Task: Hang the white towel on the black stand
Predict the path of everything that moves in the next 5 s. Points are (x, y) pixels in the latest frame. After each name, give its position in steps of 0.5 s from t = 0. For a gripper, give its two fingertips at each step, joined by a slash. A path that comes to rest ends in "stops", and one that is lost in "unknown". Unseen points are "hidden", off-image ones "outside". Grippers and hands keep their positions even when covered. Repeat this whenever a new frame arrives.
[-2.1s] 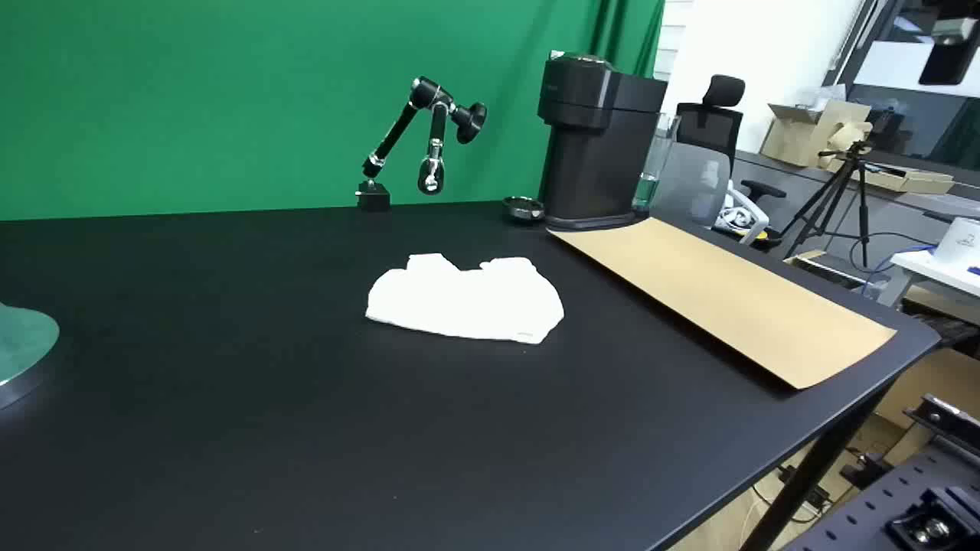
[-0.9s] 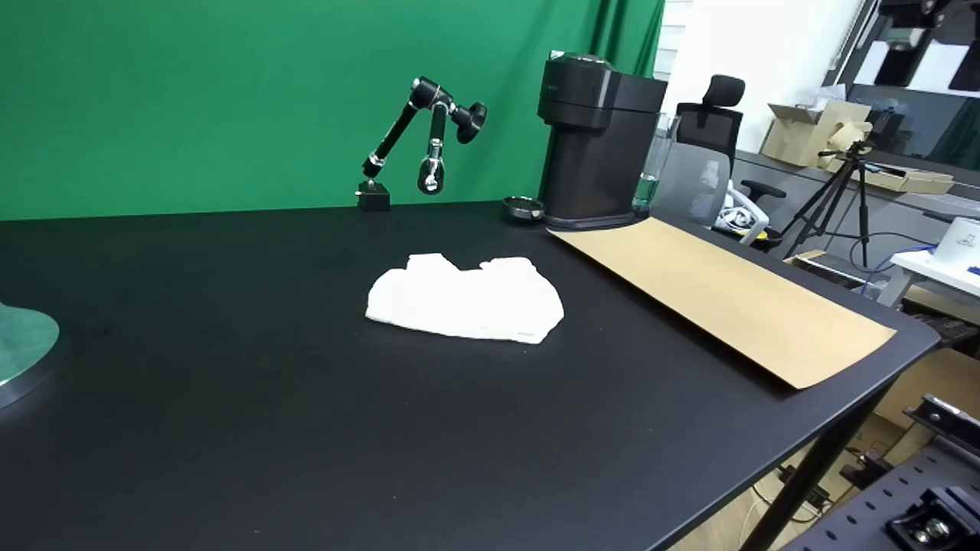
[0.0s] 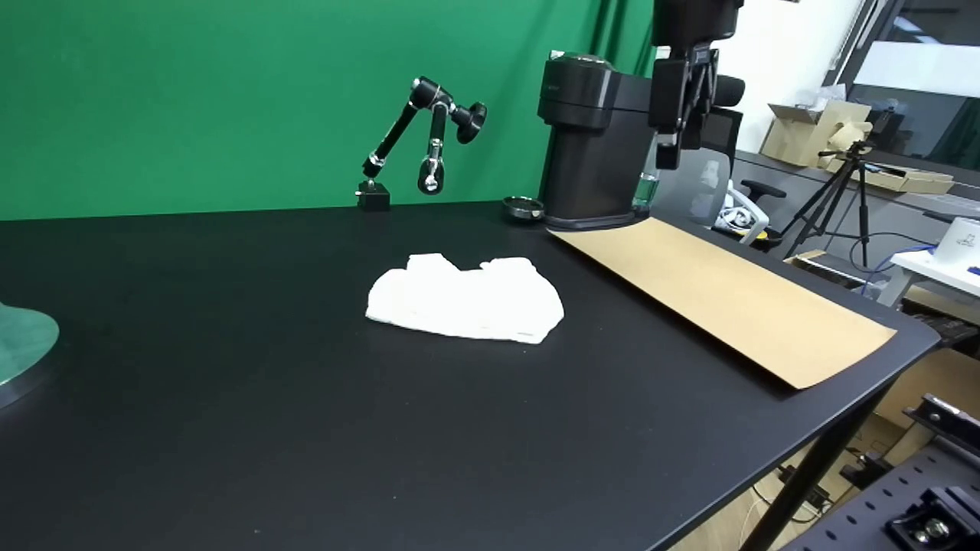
white towel: (467, 300) (467, 300) (467, 300) (467, 300) (467, 300) (467, 300) (467, 299) (466, 298) (462, 285) (449, 239) (436, 193)
gripper: (688, 147)/(668, 166) (669, 154)/(659, 175) (666, 156)/(655, 177) (611, 204)/(592, 231) (570, 231)/(541, 262) (557, 264)/(537, 287) (550, 291)/(545, 297) (537, 284)/(537, 284) (525, 252)/(525, 253) (484, 161)/(484, 162) (435, 67)/(435, 67)

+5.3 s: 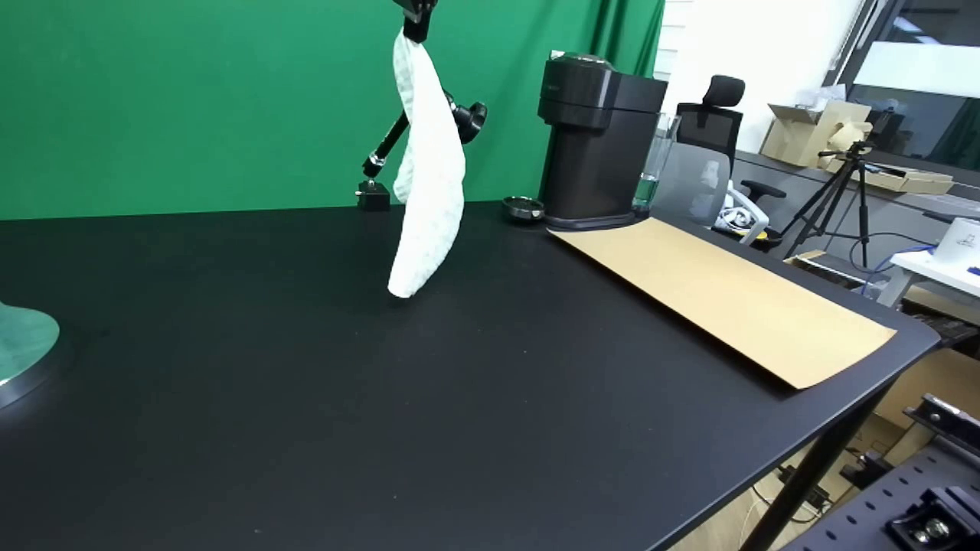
white towel: (429, 168) (411, 178) (416, 190) (416, 195) (418, 196) (421, 192) (428, 187) (421, 197) stops
gripper: (411, 33)/(411, 33) (388, 26)/(387, 26) (395, 63)/(395, 64) (416, 70)/(416, 70) (438, 70)/(438, 70) (468, 80)/(468, 80) (495, 107)/(494, 107) (515, 126)/(508, 131) (536, 128)/(507, 145) (549, 142)/(528, 166) (552, 153)/(565, 167)

